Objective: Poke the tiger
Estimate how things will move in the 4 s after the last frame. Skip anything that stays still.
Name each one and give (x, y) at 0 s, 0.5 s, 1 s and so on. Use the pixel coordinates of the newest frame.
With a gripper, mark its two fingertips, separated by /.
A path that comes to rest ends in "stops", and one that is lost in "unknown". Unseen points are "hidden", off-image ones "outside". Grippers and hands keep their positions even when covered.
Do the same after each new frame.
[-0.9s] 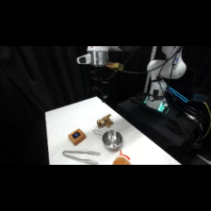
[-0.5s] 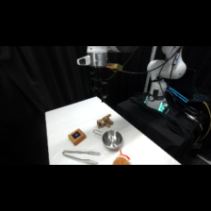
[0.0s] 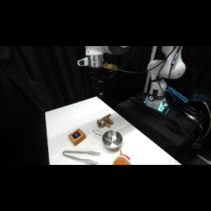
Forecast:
black robot gripper: (101, 97)/(98, 95) (101, 101)/(100, 100) (102, 106)/(101, 105) (103, 112)/(102, 111) (107, 117)/(106, 116) (108, 122)/(107, 121) (108, 123)/(107, 122) (108, 118)/(106, 117) (107, 111)/(104, 108)

